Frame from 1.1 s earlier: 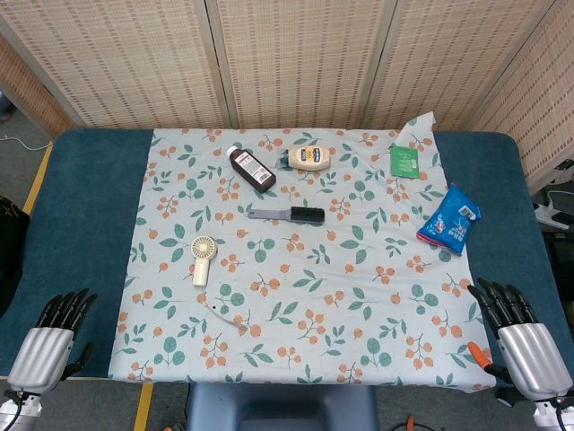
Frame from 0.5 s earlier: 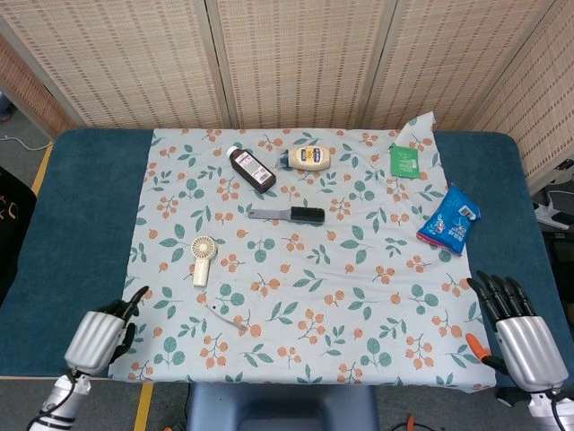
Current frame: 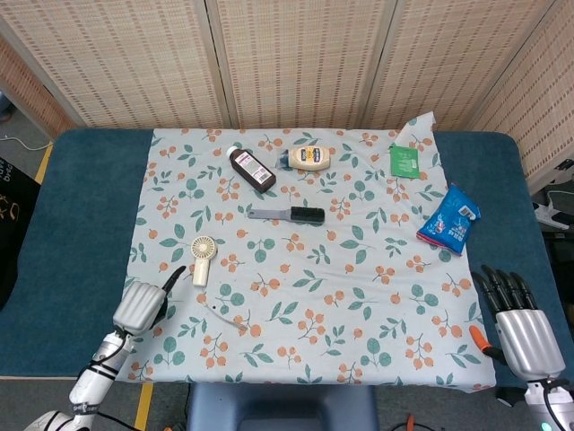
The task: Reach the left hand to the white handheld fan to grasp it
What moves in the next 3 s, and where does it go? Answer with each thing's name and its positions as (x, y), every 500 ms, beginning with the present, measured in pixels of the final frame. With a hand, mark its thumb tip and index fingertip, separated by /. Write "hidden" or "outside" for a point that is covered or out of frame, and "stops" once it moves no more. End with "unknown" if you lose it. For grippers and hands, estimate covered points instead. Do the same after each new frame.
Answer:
left robot hand: (166, 299)/(185, 267) (180, 293)/(200, 263) (185, 290)/(203, 263) (184, 289)/(202, 261) stops

